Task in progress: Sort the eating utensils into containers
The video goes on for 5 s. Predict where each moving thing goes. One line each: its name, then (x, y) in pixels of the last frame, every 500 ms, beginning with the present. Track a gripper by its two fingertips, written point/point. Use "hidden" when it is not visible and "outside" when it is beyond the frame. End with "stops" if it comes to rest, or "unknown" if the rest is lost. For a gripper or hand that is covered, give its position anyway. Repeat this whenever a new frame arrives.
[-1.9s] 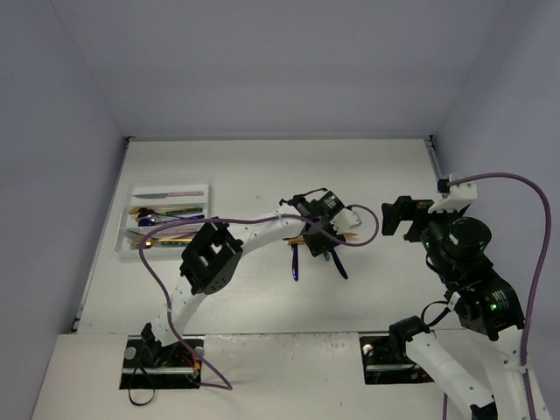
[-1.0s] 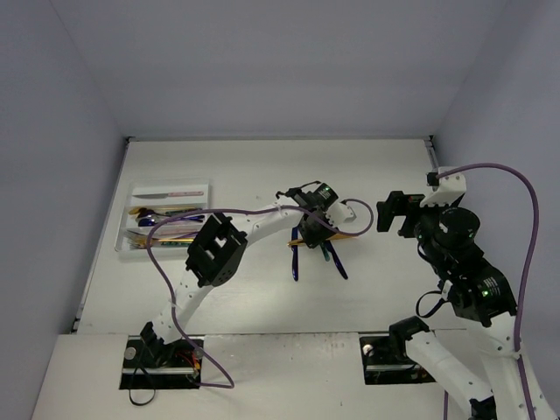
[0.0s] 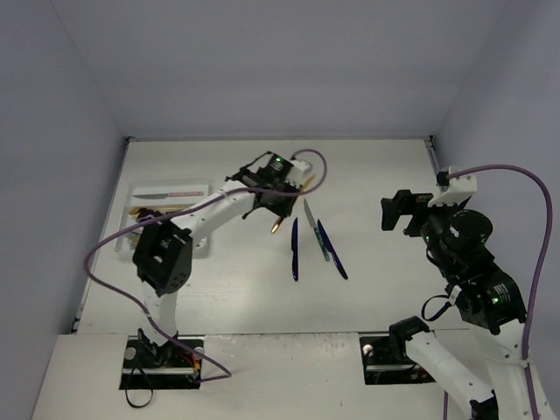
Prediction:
gold knife: (292, 205) (204, 179) (167, 185) (166, 191) (169, 187) stops
dark blue knife: (295, 249) (295, 249) (295, 249) (295, 249) (295, 249) (295, 249) (295, 249) (294, 249) (286, 243) (242, 208) (192, 187)
robot's left gripper: (287, 212)/(288, 213) (197, 184)/(198, 182) (173, 193)/(172, 191) (176, 191)/(176, 186) (187, 184)/(194, 168) (262, 226)/(282, 225) (288, 251)/(302, 253) (294, 255)/(299, 256) (283, 250)/(284, 250) (241, 195)/(243, 194) (189, 189)/(190, 188)

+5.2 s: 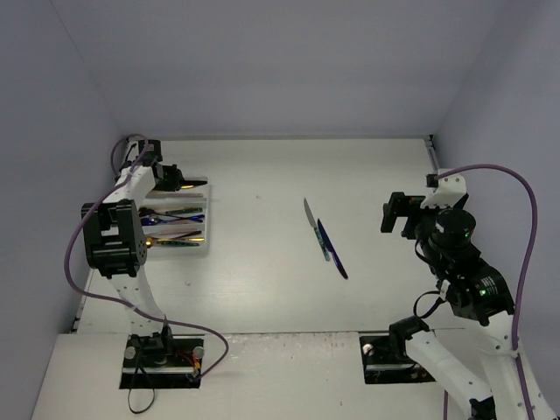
green-handled knife: (317, 230) (317, 230) (317, 230) (317, 230) (316, 230) (306, 236) (293, 244) (291, 245) (291, 245) (262, 222) (203, 201)
robot's left gripper: (182, 184)/(182, 182) (174, 189)/(174, 176) (228, 172)/(242, 160) (293, 228)/(312, 227) (299, 232)/(317, 231) (296, 237)/(307, 236) (281, 246)/(293, 246) (285, 250)/(298, 247) (291, 250)/(292, 250) (258, 211)/(259, 211) (190, 183)/(190, 182)
robot's right gripper: (385, 204)/(423, 204) (385, 203)/(423, 203) (380, 204)/(418, 203) (377, 210)/(413, 209) stops

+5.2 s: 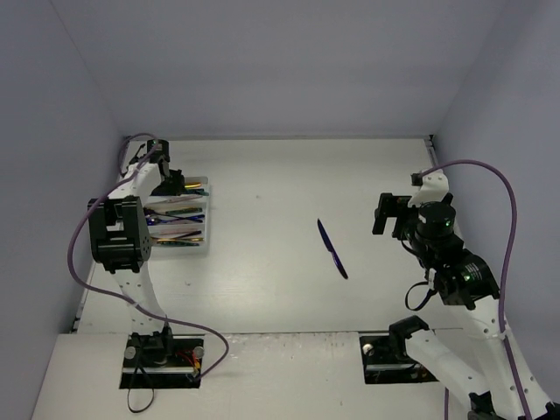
dark blue knife: (333, 249) (333, 249) (333, 249) (333, 249) (333, 249) (332, 249) (322, 241) (306, 228) (290, 214) (281, 205) (279, 205)
robot's left gripper: (183, 191)/(183, 190) (169, 188)/(170, 181) (165, 182)/(171, 166) (140, 205)/(163, 190) (144, 224)/(168, 213) (148, 226)/(172, 215) (164, 226)/(187, 217) (213, 229)/(233, 225) (260, 240)/(277, 239) (275, 235)/(288, 235) (285, 231)/(290, 230)
robot's right gripper: (376, 210)/(412, 210) (371, 212)/(407, 212) (346, 221)/(378, 219) (325, 249)/(350, 245) (326, 261)/(344, 257) (329, 255)/(335, 254) (325, 247)/(326, 246) (305, 232)/(307, 232) (287, 220)/(288, 220) (282, 212)/(284, 212) (282, 209)/(284, 209)

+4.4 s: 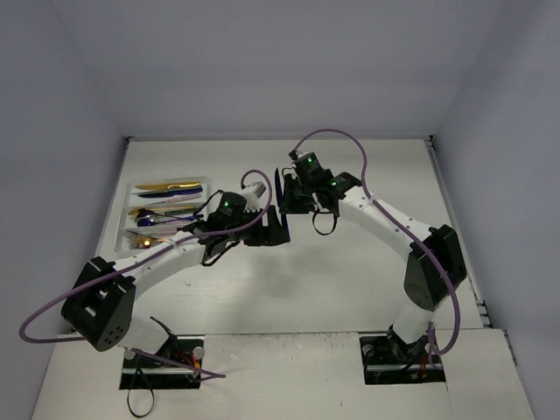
dark blue knife: (282, 205) (280, 205) (278, 205) (266, 202) (211, 185) (176, 177) (163, 177) (163, 186) (164, 194) (164, 192) (166, 197)
robot's left gripper: (272, 238)/(287, 238) (282, 230)/(289, 229) (288, 230)/(288, 229) (279, 236)/(279, 235) (239, 207)/(239, 206) (196, 182)/(196, 182) (189, 172)/(188, 172) (184, 178)/(184, 177) (187, 185)/(187, 185) (191, 184)/(189, 179) (194, 192)/(185, 173)
robot's right gripper: (283, 211)/(284, 211) (282, 210)/(284, 210) (283, 208)/(284, 208) (287, 201)/(307, 203) (334, 186)/(362, 192) (351, 195)/(383, 198) (357, 200)/(391, 201) (360, 203)/(394, 204) (361, 205)/(395, 207) stops

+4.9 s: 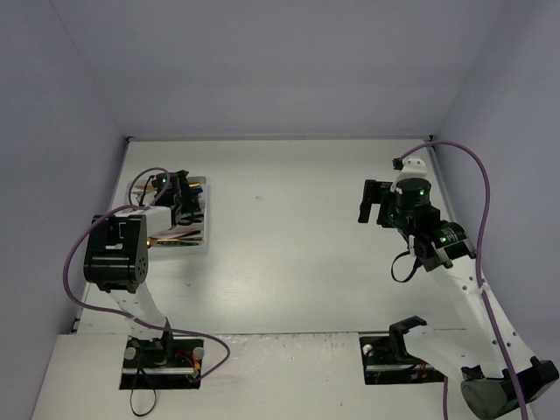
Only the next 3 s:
robot's left gripper: (194, 192)/(186, 174) (186, 194)/(177, 172) (192, 197)/(186, 175) (191, 188)/(189, 164) (143, 172)/(162, 151) (79, 241)/(118, 229) (91, 264)/(131, 255)
robot's right gripper: (362, 206)/(397, 207) (364, 205)/(399, 207) (366, 207)/(400, 209) (366, 207)/(400, 209) (371, 205)/(406, 208) (393, 199)/(433, 203) (408, 204)/(449, 209)

